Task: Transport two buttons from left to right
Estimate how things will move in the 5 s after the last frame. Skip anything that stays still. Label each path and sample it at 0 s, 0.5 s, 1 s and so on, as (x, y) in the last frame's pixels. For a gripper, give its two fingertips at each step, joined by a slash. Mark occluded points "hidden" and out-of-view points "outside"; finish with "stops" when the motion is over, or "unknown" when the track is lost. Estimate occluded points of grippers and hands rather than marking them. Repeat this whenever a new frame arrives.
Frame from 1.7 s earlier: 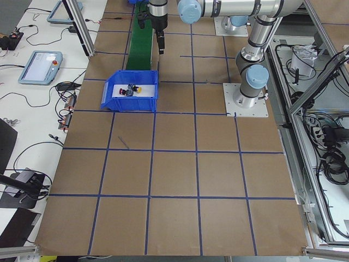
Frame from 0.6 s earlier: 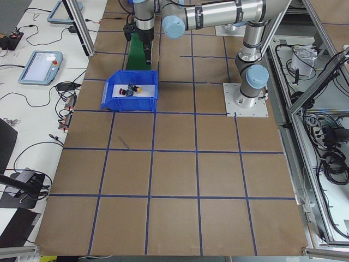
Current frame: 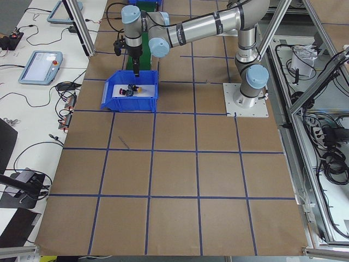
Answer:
robot's left gripper: (137, 77)/(137, 66) (134, 81)/(135, 70) (133, 84)/(135, 72) (135, 86)/(137, 75) (137, 88)/(139, 78) (139, 88)/(140, 80) (142, 90)/(144, 81) (142, 91)/(143, 83) (141, 92)/(143, 84) stops

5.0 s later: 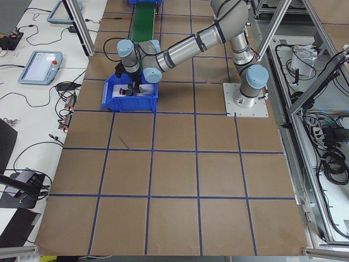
yellow push button: (135, 88) (135, 88) (134, 87) (134, 86) (136, 79) (138, 71) (142, 54) (140, 52) stops
robot's left gripper: (139, 93)/(140, 85) (138, 93)/(140, 85) (139, 93)/(140, 86) (138, 91)/(140, 87) (138, 86)/(139, 81) (142, 76)/(143, 71) (148, 58)/(149, 53) (143, 51)/(144, 46) (139, 51)/(139, 47) (139, 53)/(139, 49) (140, 55)/(141, 49)

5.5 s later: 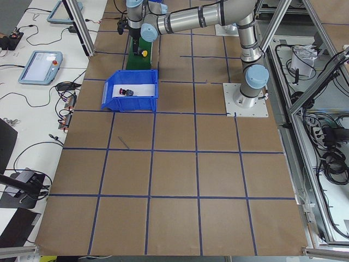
yellow push button: (141, 52) (141, 51) hidden hidden hidden hidden hidden hidden hidden (142, 40) hidden
red push button: (126, 92) (126, 92) (126, 92) (126, 92) (126, 92) (126, 92) (126, 92) (126, 92) (126, 91) (126, 86) (126, 75)
robot's left gripper: (135, 55)/(136, 45) (126, 63)/(127, 51) (123, 76)/(123, 64) (123, 84)/(123, 72) (123, 89)/(124, 78) (124, 92)/(125, 82) (126, 95)/(127, 86) (128, 97)/(129, 87) (128, 96)/(129, 90) (127, 94)/(128, 89) (127, 86)/(128, 81)
robot's right gripper: outside outside outside outside outside outside (157, 4)/outside (151, 11)/(154, 4) (145, 16)/(148, 10) (140, 22)/(143, 17) (138, 28)/(142, 22)

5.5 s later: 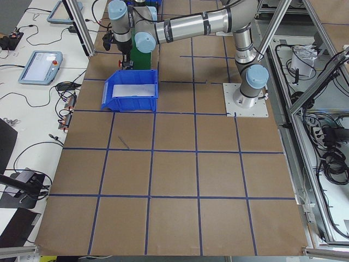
red push button: (126, 64) (128, 56) (130, 49) (133, 54) (136, 57) (137, 57) (137, 57) (137, 56) (138, 54) (138, 53) (138, 52)
robot's left gripper: (129, 71)/(129, 66) (130, 55)/(130, 50) (132, 53)/(132, 49) (136, 57)/(135, 53) (139, 61)/(138, 57) (137, 63)/(137, 54) (134, 58)/(132, 48) (141, 47)/(139, 37) (146, 41)/(143, 30) stops
robot's right gripper: (137, 31)/(141, 25) (137, 33)/(140, 27) (136, 35)/(140, 30) (137, 36)/(139, 31) (138, 36)/(140, 33) (137, 32)/(138, 29) (137, 18)/(138, 15) (142, 3)/(142, 0) outside outside outside

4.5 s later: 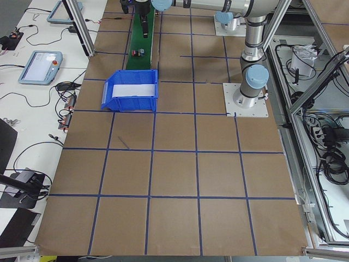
red push button: (138, 53) (138, 51) (138, 50) (139, 48) (139, 47) (139, 46) (139, 44) (139, 43) (140, 41) stops
robot's left gripper: (146, 38)/(143, 27) (146, 40)/(144, 30) (146, 41)/(144, 30) (145, 41)/(144, 30) (145, 41)/(145, 30) (145, 41)/(145, 30) (145, 41)/(145, 30) (145, 41)/(145, 30) (147, 36)/(147, 24) (151, 38)/(150, 27) (154, 40)/(153, 29)
robot's right gripper: outside outside outside outside outside outside outside outside outside (134, 11)/(134, 6) (140, 25)/(139, 21)

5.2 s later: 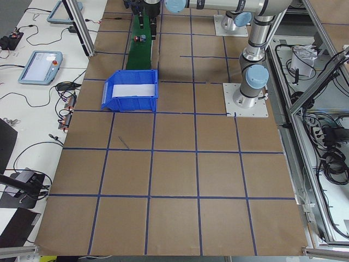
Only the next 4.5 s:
red push button: (140, 38) (140, 37) (141, 36) (140, 32) (139, 19) hidden hidden hidden hidden hidden
robot's right gripper: (142, 28)/(141, 23) (145, 34)/(144, 29) (145, 38)/(144, 33) (145, 37)/(144, 34) (143, 25)/(142, 23) (144, 3)/(142, 0) outside outside outside outside

